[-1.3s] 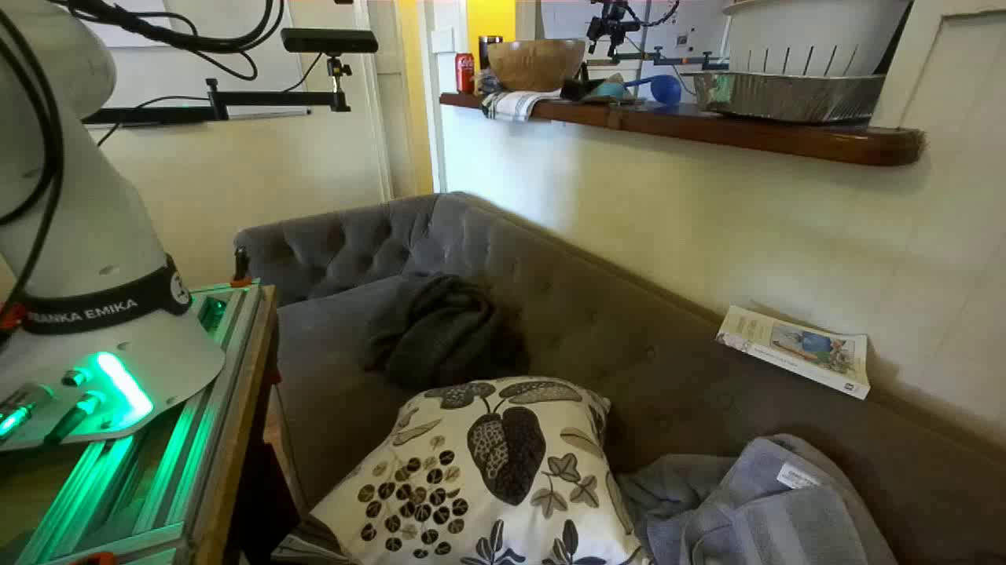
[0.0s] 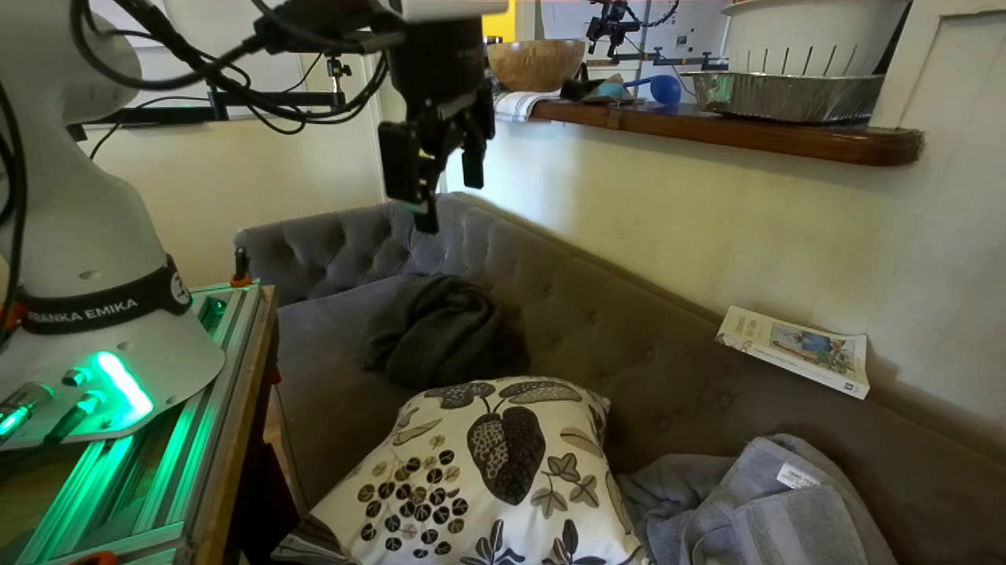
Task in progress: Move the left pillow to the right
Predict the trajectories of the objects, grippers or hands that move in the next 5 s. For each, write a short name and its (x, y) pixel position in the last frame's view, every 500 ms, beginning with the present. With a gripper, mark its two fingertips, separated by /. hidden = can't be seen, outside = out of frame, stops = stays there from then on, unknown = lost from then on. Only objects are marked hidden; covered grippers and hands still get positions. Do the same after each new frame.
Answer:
white floral patterned pillow: (479, 496) (479, 496) (479, 496) (479, 496) (479, 496) (479, 496) (479, 496) (480, 496) (482, 497) (489, 494) (544, 494)
gripper: (432, 231)/(475, 191) (448, 265)/(493, 221) (505, 366)/(554, 308) (565, 426)/(610, 367) (569, 445)/(612, 388) (573, 508)/(615, 453) outside/(627, 510) (617, 563)/(658, 511) (602, 561)/(625, 537) (624, 549)/(628, 545) (710, 501)/(714, 495)

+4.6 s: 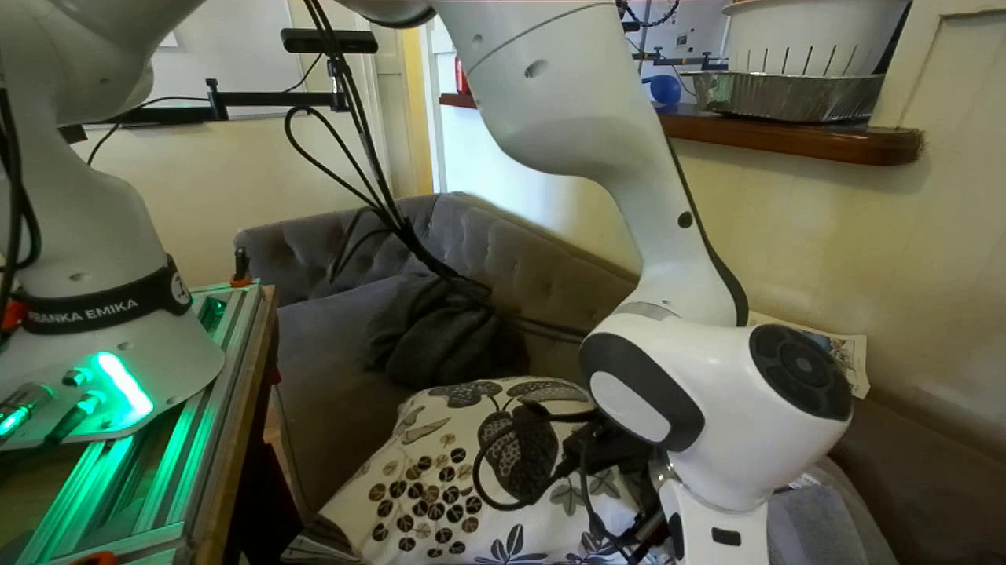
white floral patterned pillow: (490, 493) (570, 495) (699, 495) (796, 488) (817, 504) (869, 502) (918, 505) (929, 517) (943, 529) stops
gripper: (634, 545)/(638, 541) (736, 492)/(740, 486) (935, 423)/(938, 414) outside outside outside outside outside outside outside outside

